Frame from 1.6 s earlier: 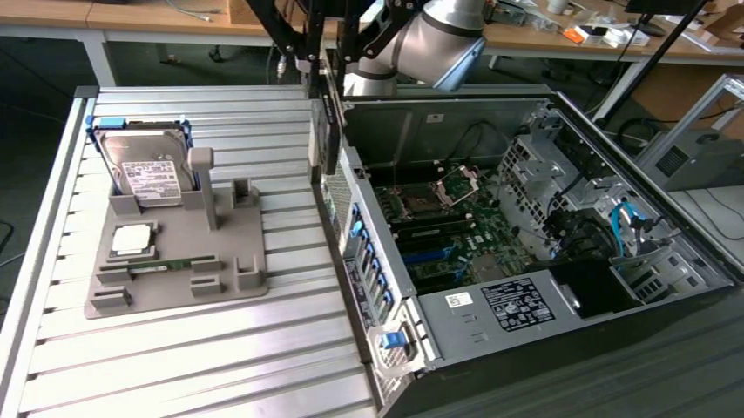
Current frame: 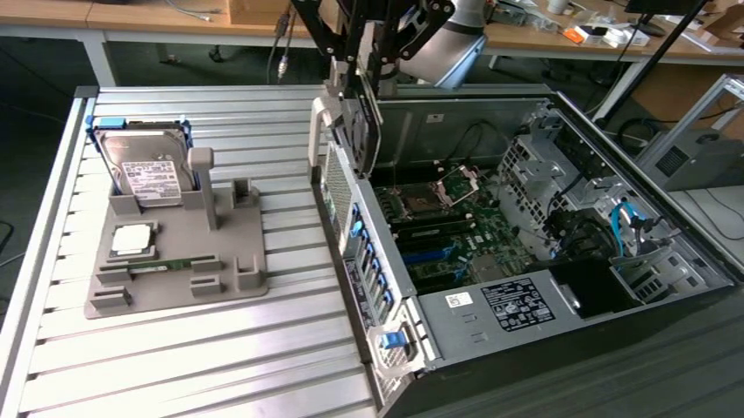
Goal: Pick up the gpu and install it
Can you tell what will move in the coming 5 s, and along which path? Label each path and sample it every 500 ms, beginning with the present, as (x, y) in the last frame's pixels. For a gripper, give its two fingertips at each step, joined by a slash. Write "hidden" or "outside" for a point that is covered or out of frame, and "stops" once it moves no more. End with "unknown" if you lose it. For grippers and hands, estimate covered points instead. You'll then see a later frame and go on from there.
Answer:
graphics card: (364, 115) (375, 113) (386, 112) (396, 111) (406, 112) (416, 114) (424, 115) (433, 117) (441, 119) (450, 120) (459, 121)
gripper: (366, 92)/(349, 91) (377, 92)/(360, 91) (390, 92)/(373, 91) (399, 92)/(383, 91) (410, 92)/(394, 92) (419, 95)/(404, 95) (428, 98)/(412, 97) (436, 100)/(420, 100) (443, 102)/(428, 101) (451, 103)/(437, 103) (460, 104)/(446, 104)

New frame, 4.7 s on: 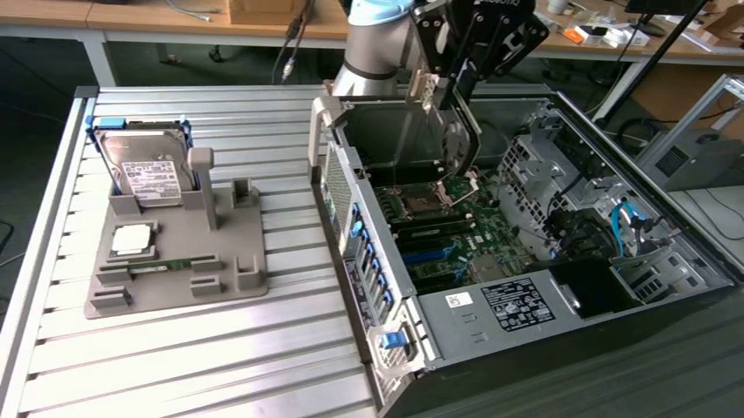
graphics card: (453, 121) (462, 122) (471, 123) (479, 124) (487, 125) (495, 125) (502, 126) (510, 127) (518, 127) (521, 129) (522, 132)
gripper: (455, 104)/(441, 103) (463, 105)/(449, 104) (471, 106)/(457, 105) (480, 107)/(467, 106) (489, 107)/(476, 107) (498, 108)/(485, 108) (511, 109)/(498, 109) (520, 110)/(507, 110) (527, 112)/(515, 112) (529, 117)/(517, 116) (529, 121)/(517, 120)

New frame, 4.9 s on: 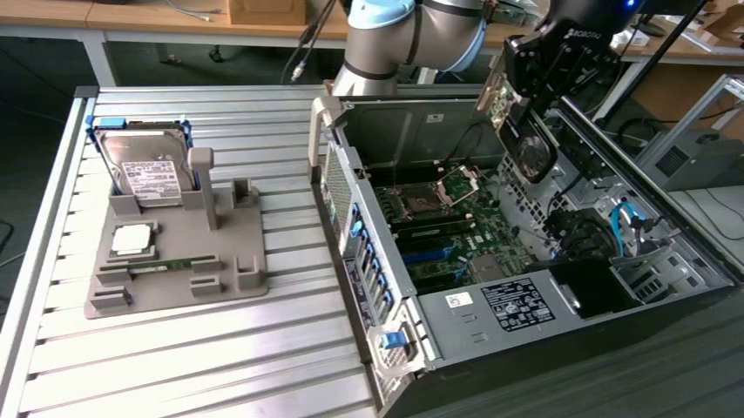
graphics card: (522, 131) (522, 134) (522, 137) (521, 139) (521, 141) (520, 144) (520, 145) (519, 148) stops
gripper: (529, 120)/(517, 120) (530, 124)/(518, 123) (529, 127)/(518, 127) (529, 130)/(518, 129) (528, 132)/(517, 132) (528, 134)/(516, 134) (527, 136)/(516, 136) (526, 138)/(515, 138) (526, 140)/(514, 140) stops

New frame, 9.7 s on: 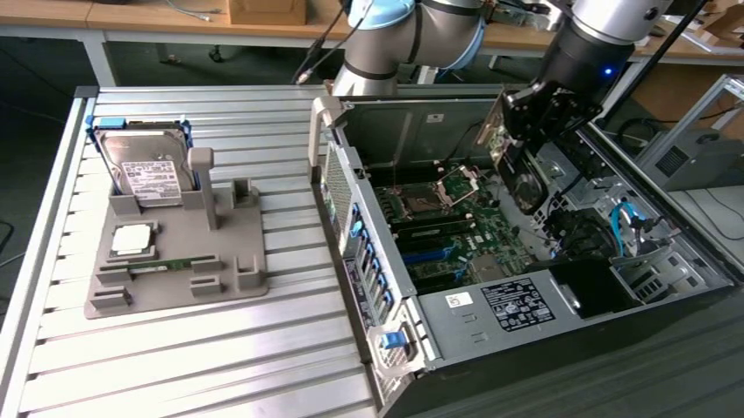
graphics card: (517, 166) (516, 167) (515, 169) (514, 170) (513, 172) (512, 173) (511, 174) stops
gripper: (524, 157)/(514, 157) (524, 158)/(513, 158) (522, 160)/(512, 160) (522, 161)/(511, 161) (521, 163)/(510, 163) (520, 164)/(509, 164) (519, 165)/(509, 165) (518, 167)/(508, 167) stops

